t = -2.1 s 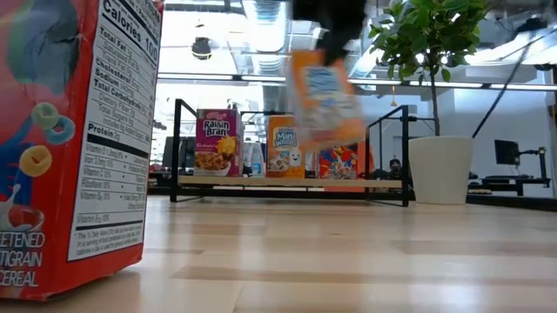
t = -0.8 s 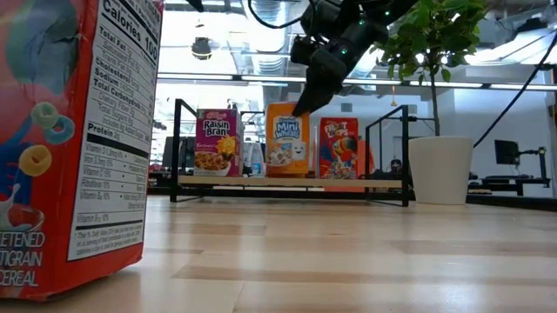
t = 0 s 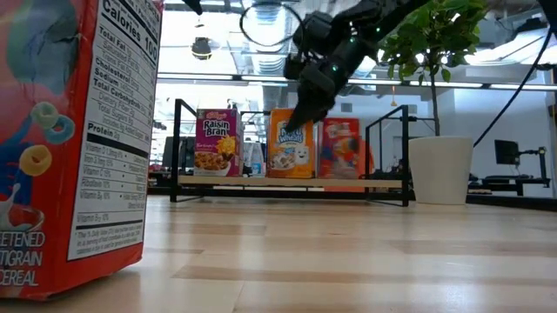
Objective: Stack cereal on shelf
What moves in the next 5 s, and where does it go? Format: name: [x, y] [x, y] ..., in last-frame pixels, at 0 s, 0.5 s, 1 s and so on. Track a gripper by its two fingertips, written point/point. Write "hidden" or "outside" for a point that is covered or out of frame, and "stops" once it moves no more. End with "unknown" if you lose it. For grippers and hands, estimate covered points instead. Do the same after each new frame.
orange Mini-Wheats box: [292, 143] [288, 137] [290, 124] [288, 138] [284, 144] stops
robot's left gripper: [204, 8]/outside [203, 8]/outside [203, 7]/outside [203, 7]/outside [203, 8]/outside [203, 8]/outside [202, 8]/outside [201, 9]/outside outside [272, 48]/[272, 48] [260, 85]/[260, 85]
robot's right gripper: [286, 129]/[289, 134] [281, 118]/[284, 123] [283, 94]/[285, 100] [283, 118]/[283, 121] [286, 117]/[286, 120] [291, 106]/[291, 108] [312, 106]/[313, 109] [270, 70]/[270, 72] outside outside outside

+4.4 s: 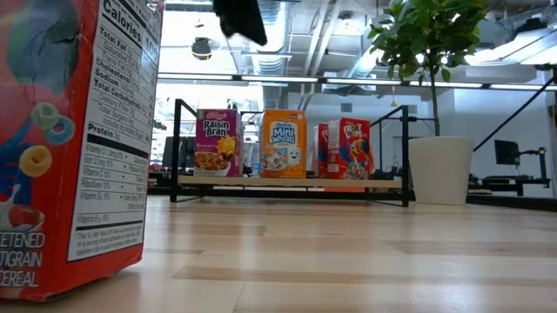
robot's left gripper: [268, 35]/[268, 35] [263, 82]/[263, 82] [259, 96]/[259, 96] [259, 104]/[259, 104] [265, 100]/[265, 100] [263, 95]/[263, 95] [266, 110]/[266, 110] [272, 107]/[272, 107] [268, 97]/[268, 97] [269, 30]/[269, 30] outside
robot's right gripper: outside outside outside outside outside outside outside outside [387, 8]/[387, 8] [338, 90]/[338, 90] [317, 135]/[317, 135]

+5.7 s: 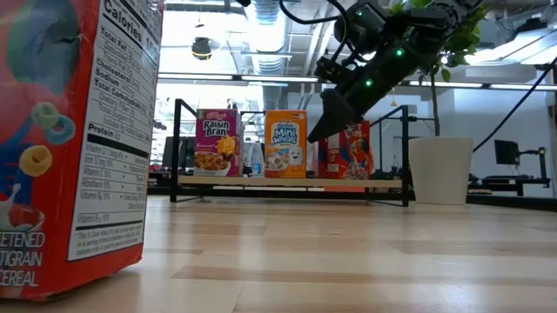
robot's left gripper: outside outside outside outside [246, 0]/[246, 0] outside outside [231, 0]/[231, 0] stops
robot's right gripper: [308, 139]/[308, 139] [313, 132]/[314, 132] [307, 127]/[308, 127] [310, 117]/[311, 116] [324, 102]/[324, 102] [351, 102]/[352, 101] [311, 103]/[312, 103] [307, 118]/[307, 118] [311, 120]/[311, 120] [319, 125]/[320, 125] [327, 96]/[327, 96]

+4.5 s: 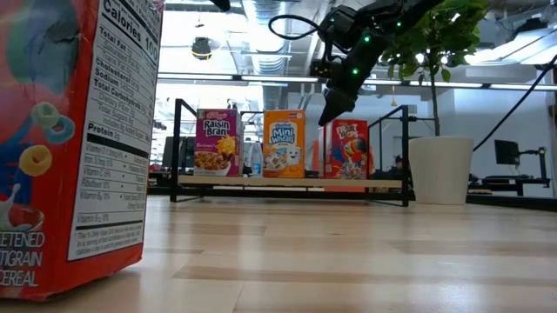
red Froot Loops box: [54, 132] [54, 132] [54, 132] [54, 132] [54, 132] [54, 132] [54, 132] [59, 132] [86, 129] [192, 113] [277, 98]
robot's left gripper: [231, 0]/[231, 0] [229, 2]/[229, 2] [227, 3]/[227, 3] [227, 3]/[227, 3] [227, 3]/[227, 3] outside [99, 13]/outside [43, 42]/outside [60, 90]/outside [172, 171]/[171, 101] [185, 135]/[175, 20]
robot's right gripper: [319, 125]/[320, 125] [327, 96]/[327, 96] [333, 120]/[333, 120] [329, 131]/[329, 131] [322, 112]/[322, 112] [350, 31]/[347, 35] outside/[375, 7] outside outside outside outside

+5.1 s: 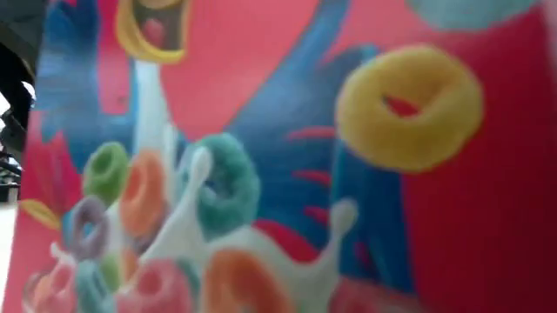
red Froot Loops box: [292, 96] [296, 96] [294, 96] [292, 96] [292, 96] [331, 111] [351, 128] [346, 133] [345, 133] [349, 134] [354, 136]
robot's left gripper: [173, 135]/[151, 10] [107, 113]/outside outside outside outside outside [379, 159]/[379, 159] [374, 188]/[374, 188] [369, 197]/[369, 197] [367, 200]/[367, 200] [364, 203]/[364, 203]
robot's right gripper: outside outside outside outside outside outside outside/[513, 45] outside/[469, 51] outside/[372, 32] [358, 16]/[369, 74] outside/[358, 63]

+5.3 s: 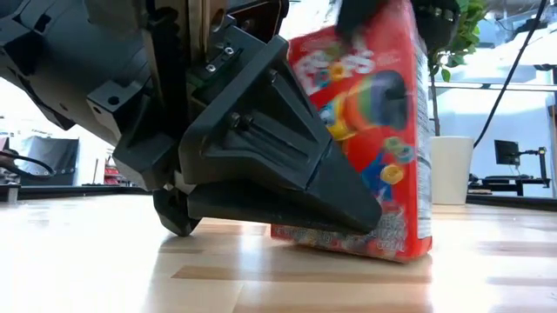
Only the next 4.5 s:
red Froot Loops box: [353, 136] [357, 136] [359, 111] [362, 85] [360, 79] [354, 101] [348, 123] [345, 138] [349, 142] [353, 145]
robot's left gripper: [364, 203]/[364, 203] [365, 204]/[365, 204] [322, 201]/[322, 201] [206, 1]/[206, 1] outside outside outside outside outside outside
robot's right gripper: [341, 28]/[363, 89] [353, 43]/[369, 94] [366, 53]/[372, 90] [366, 50]/[365, 74] [369, 8]/[363, 16] [369, 58]/[364, 63] [356, 112]/[350, 114] [348, 116]/[344, 117] [350, 127]/[346, 128] [354, 127]/[349, 128]

